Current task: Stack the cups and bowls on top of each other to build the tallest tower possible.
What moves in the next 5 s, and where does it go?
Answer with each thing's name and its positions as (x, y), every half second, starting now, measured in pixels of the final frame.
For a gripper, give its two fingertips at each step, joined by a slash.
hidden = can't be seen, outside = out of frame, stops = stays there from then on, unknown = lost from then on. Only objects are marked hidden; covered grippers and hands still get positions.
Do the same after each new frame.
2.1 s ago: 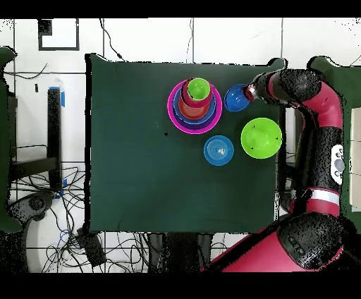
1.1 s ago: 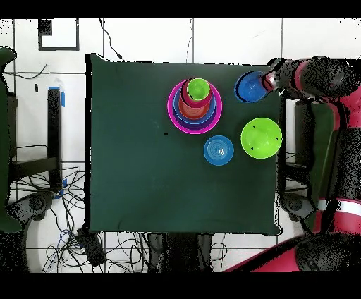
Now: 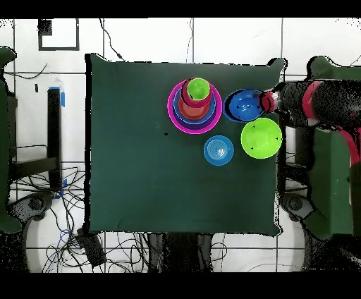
blue bowl: (245, 105) (225, 111) (209, 115) (189, 113) (175, 109) (178, 101) (188, 91) (196, 86) (187, 82) (183, 78) (183, 74)
gripper: (259, 94)/(259, 94) (239, 101)/(239, 101) (221, 106)/(221, 106) (201, 104)/(201, 104) (186, 100)/(186, 100) (181, 91)/(181, 91) (196, 80)/(196, 80) (205, 70)/(205, 70) (195, 65)/(195, 65) (189, 60)/(189, 60) (190, 56)/(190, 56)

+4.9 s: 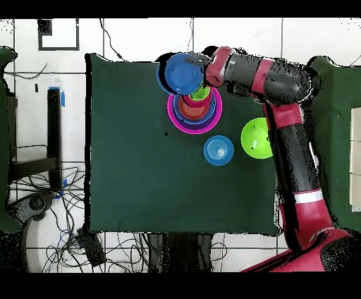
blue bowl: (183, 74) (186, 73) (188, 75) (193, 72) (196, 69) (194, 71) (193, 73) (195, 73) (195, 73) (199, 71) (198, 72)
gripper: (190, 56)/(190, 56) (193, 56)/(193, 56) (195, 59)/(195, 59) (200, 53)/(200, 53) (201, 52)/(201, 52) (199, 54)/(199, 54) (199, 56)/(199, 56) (200, 55)/(200, 55) (200, 55)/(200, 55) (204, 53)/(204, 53) (203, 54)/(203, 54)

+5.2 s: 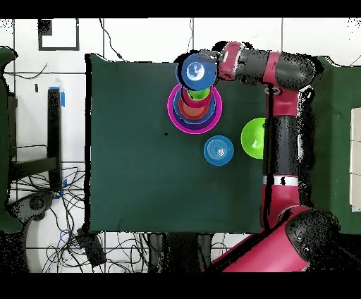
blue bowl: (198, 72) (196, 73) (195, 75) (195, 79) (199, 86) (204, 91) (207, 92) (207, 92) (209, 89) (215, 88) (220, 93)
small green cup: (199, 90) (199, 90) (199, 90) (199, 90) hidden hidden hidden hidden (201, 92) (203, 93) (205, 94)
gripper: (202, 54)/(202, 54) (199, 56)/(199, 56) (196, 59)/(196, 59) (196, 62)/(196, 62) (200, 70)/(200, 70) (204, 75)/(204, 75) (207, 76)/(207, 76) (207, 77)/(207, 77) (207, 77)/(207, 76) (207, 83)/(208, 72) (209, 85)/(210, 74)

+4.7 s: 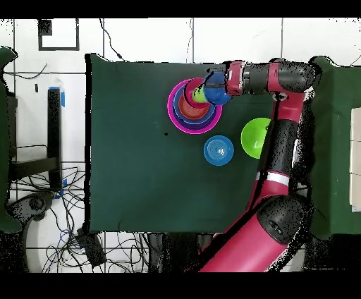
blue bowl: (218, 89) (221, 95) (223, 98) (220, 99) (217, 100) (213, 101) (205, 105) (199, 103) (192, 96) (189, 92) (194, 90)
small green cup: (204, 93) (206, 95) (208, 96) (205, 92) (202, 91) (200, 90) (199, 90) (196, 90) hidden (198, 91) hidden
gripper: (208, 84)/(209, 72) (210, 87)/(211, 76) (220, 87)/(220, 82) (220, 83)/(220, 83) (218, 84)/(218, 84) (215, 86)/(215, 86) (206, 90)/(206, 90) (200, 88)/(200, 88) (192, 83)/(192, 83) (188, 75)/(188, 75) (193, 73)/(193, 73)

